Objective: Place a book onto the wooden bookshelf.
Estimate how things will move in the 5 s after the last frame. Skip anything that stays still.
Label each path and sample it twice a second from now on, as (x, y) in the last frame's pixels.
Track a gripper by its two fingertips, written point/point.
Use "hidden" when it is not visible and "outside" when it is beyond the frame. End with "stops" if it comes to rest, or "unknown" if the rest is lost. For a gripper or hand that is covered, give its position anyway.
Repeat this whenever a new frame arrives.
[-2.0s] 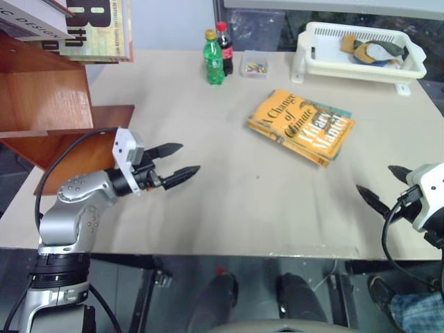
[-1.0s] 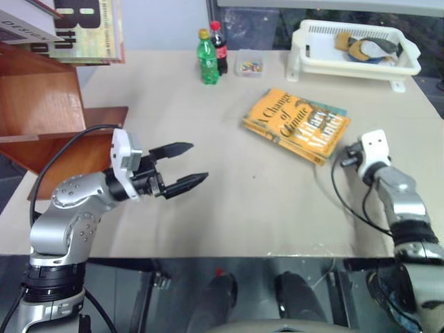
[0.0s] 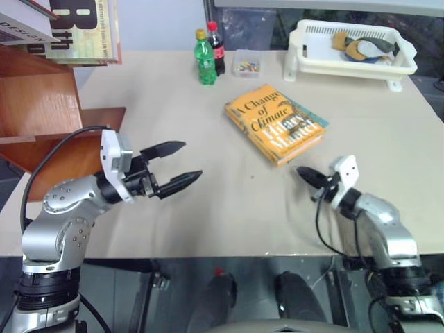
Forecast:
orange hardcover book: (275, 123) (270, 122) (263, 123) (253, 123) (247, 123) (239, 123) (224, 126) (225, 125) (227, 124) (229, 123) (228, 127)
teal hardcover book: (281, 123) (276, 122) (271, 121) (264, 120) (258, 120) (249, 121) (238, 123) (241, 124) (243, 124) (244, 124) (247, 124)
left gripper: (186, 144)/(203, 171) (186, 142)/(203, 170) (183, 147)/(202, 174) (181, 148)/(200, 174) (177, 149)/(197, 174) (173, 153)/(194, 178) (172, 153)/(191, 172) (175, 152)/(179, 149) (192, 148)/(197, 143) (210, 144)/(215, 137) (212, 150)/(217, 140)
right gripper: (296, 169)/(299, 167) (341, 134)/(344, 128) (331, 125)/(334, 119) (317, 126)/(320, 123) (315, 124)/(317, 121) (291, 130)/(293, 126) (281, 139)/(285, 135) (293, 162)/(305, 147) (292, 179)/(310, 152) (291, 196)/(314, 157) (292, 191)/(314, 153)

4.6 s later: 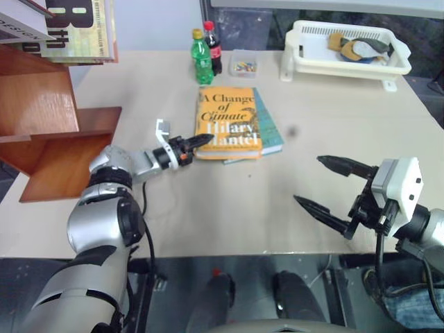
orange hardcover book: (228, 122) (228, 128) (227, 135) (233, 132) (235, 129) (234, 127) (232, 118) (246, 96) (161, 98) (90, 102) (71, 111)
left gripper: (209, 144)/(214, 136) (213, 152)/(218, 142) (216, 160)/(221, 147) (210, 152)/(215, 131) (217, 151)/(221, 130) (215, 143)/(217, 134) (210, 135)/(213, 128) (210, 112)/(214, 118) (113, 103)/(114, 115) (36, 96)/(33, 112) outside
right gripper: (293, 196)/(316, 157) (292, 190)/(313, 152) (290, 184)/(310, 146) (291, 183)/(313, 145) (293, 185)/(318, 148) (295, 183)/(320, 146) (294, 180)/(318, 142) (293, 176)/(315, 139) (286, 175)/(301, 138) (278, 174)/(290, 135) (273, 173)/(284, 133)

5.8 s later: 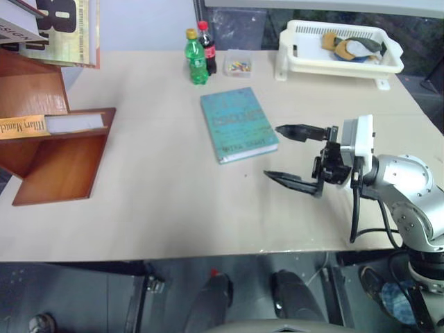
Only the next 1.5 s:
left gripper: outside outside (130, 100)/(165, 155) (166, 160)/(190, 187)
right gripper: (264, 171)/(275, 128) (259, 164)/(266, 114) (273, 163)/(282, 116) (298, 187)/(309, 150)

